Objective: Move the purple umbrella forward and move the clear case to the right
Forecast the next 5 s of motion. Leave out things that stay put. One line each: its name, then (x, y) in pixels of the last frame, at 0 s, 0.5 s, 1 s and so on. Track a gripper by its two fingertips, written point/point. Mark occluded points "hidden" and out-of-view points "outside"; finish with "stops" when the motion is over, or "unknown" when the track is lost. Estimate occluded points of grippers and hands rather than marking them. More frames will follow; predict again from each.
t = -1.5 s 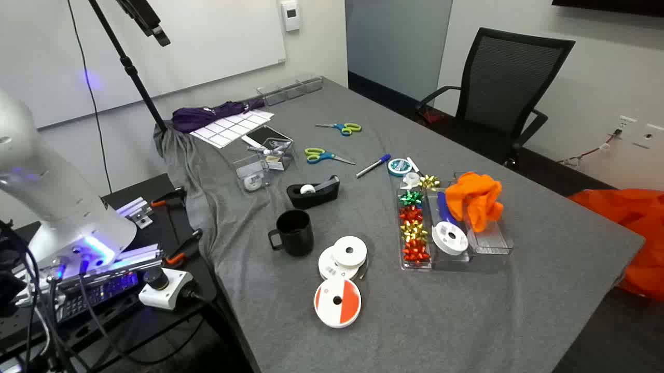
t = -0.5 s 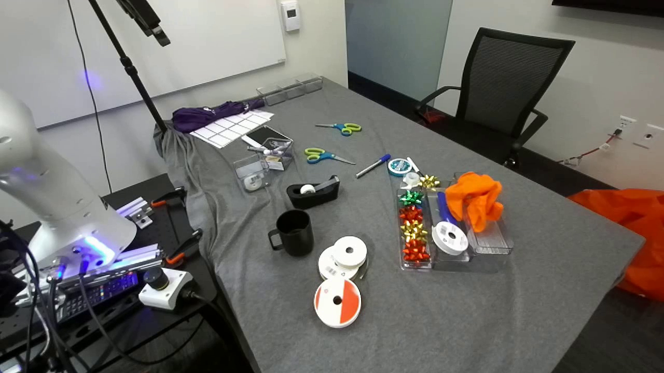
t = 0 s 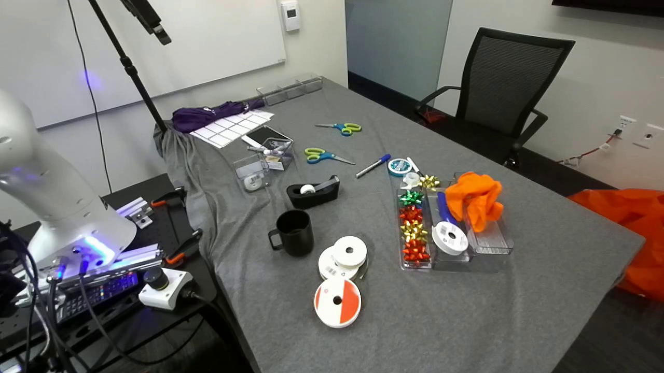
gripper: (168, 40)/(155, 31) (196, 46)/(186, 33) (221, 56)/(212, 41) (221, 52)/(211, 37) (244, 81)/(235, 65) (247, 94)/(237, 76) (247, 93)/(238, 76) (249, 97)/(243, 82) (258, 97)/(255, 83) (259, 99)/(255, 86) (258, 106)/(252, 94)

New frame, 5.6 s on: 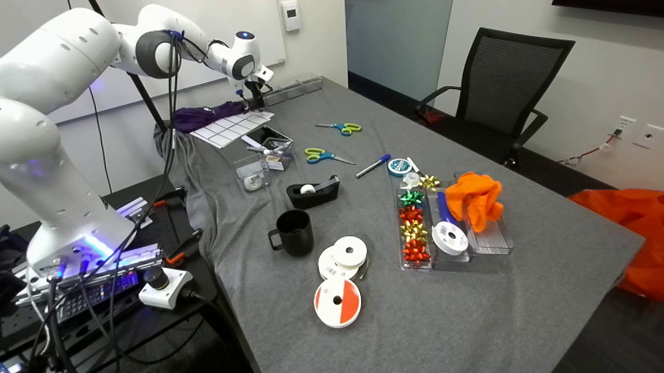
gripper: (262, 110)/(256, 99) (257, 112)/(252, 100) (255, 113)/(249, 101) (256, 113)/(249, 101) (256, 111)/(251, 101) (257, 120)/(254, 114) (258, 121)/(255, 116) (257, 112)/(252, 105) (249, 108)/(243, 97) (249, 113)/(244, 104) (249, 110)/(247, 106)

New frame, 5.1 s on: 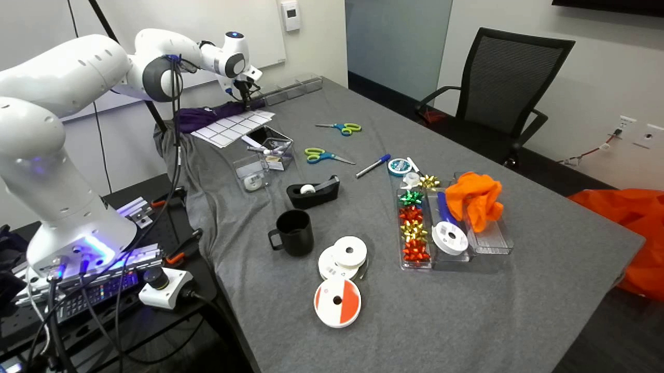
purple folded umbrella: (216, 114) (216, 112) (220, 108) (224, 104) (233, 103) (242, 103) (252, 105) (265, 102) (275, 102) (278, 107) (282, 113)
gripper: (249, 109)/(247, 106) (249, 106)/(248, 104) (250, 100)/(248, 98) (256, 94)/(255, 92) (269, 93)/(267, 92) (280, 95)/(279, 93) (286, 102)/(286, 100) (298, 100)/(298, 98) (304, 103)/(305, 101) (306, 101)/(308, 99) (302, 100)/(304, 91)

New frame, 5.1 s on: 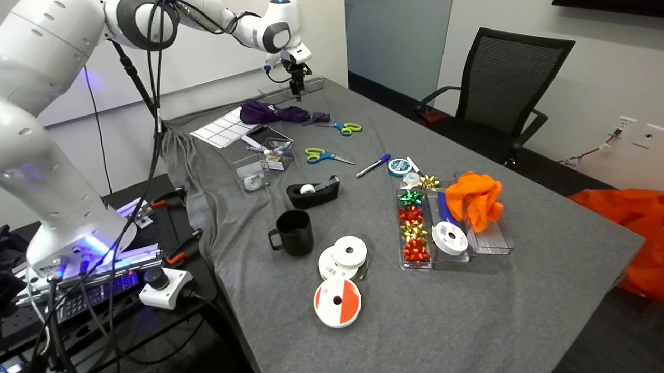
gripper: (300, 100)/(303, 90) (287, 98)/(286, 87) (279, 89)/(276, 79) (284, 83)/(277, 74) (282, 85)/(275, 77) (285, 96)/(278, 87) (285, 99)/(277, 88) (282, 98)/(274, 86) (279, 100)/(271, 88) (279, 105)/(273, 93) (277, 107)/(271, 97)

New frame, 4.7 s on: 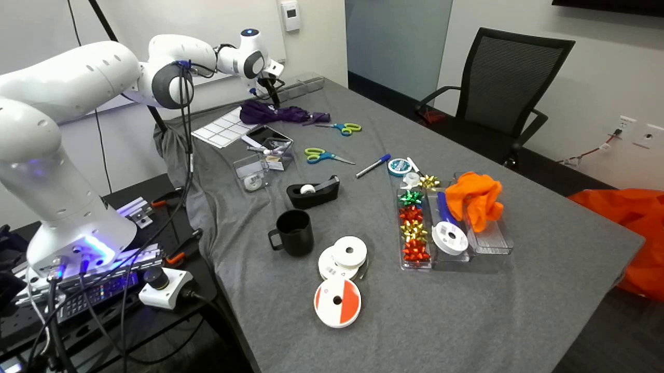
clear plastic compartment case: (292, 90) (292, 90) (292, 90) (295, 88) (297, 83) (296, 83) (296, 88) (299, 91) (303, 94) (307, 98) (307, 98)
gripper: (278, 106)/(272, 95) (277, 107)/(272, 99) (275, 105)/(274, 102) (274, 101)/(274, 100) (276, 89)/(276, 88) (276, 78)/(276, 78) (278, 90)/(277, 89) (283, 91)/(282, 91) (290, 82)/(289, 82) (295, 79)/(292, 79) (286, 75)/(277, 72)

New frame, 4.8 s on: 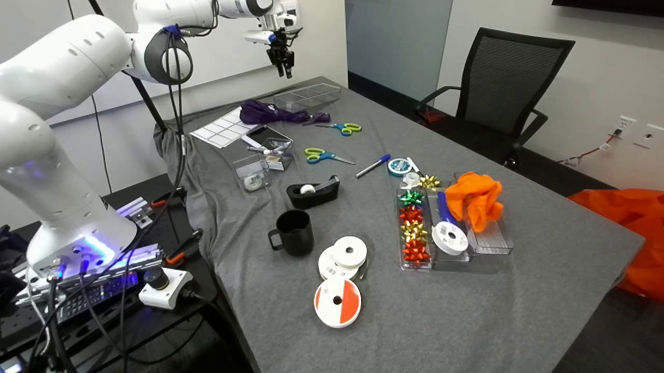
clear plastic compartment case: (307, 98) (307, 98) (307, 98) (307, 98) (307, 98) (307, 99) (306, 99) (305, 100) (310, 102) (312, 94) (317, 86)
gripper: (290, 77)/(283, 76) (283, 75)/(272, 69) (280, 90)/(269, 84) (280, 94)/(268, 89) (282, 95)/(270, 90) (283, 98)/(271, 93) (283, 107)/(273, 102) (281, 108)/(276, 106) (278, 106)/(278, 106) (277, 96)/(277, 96) (280, 85)/(280, 85)

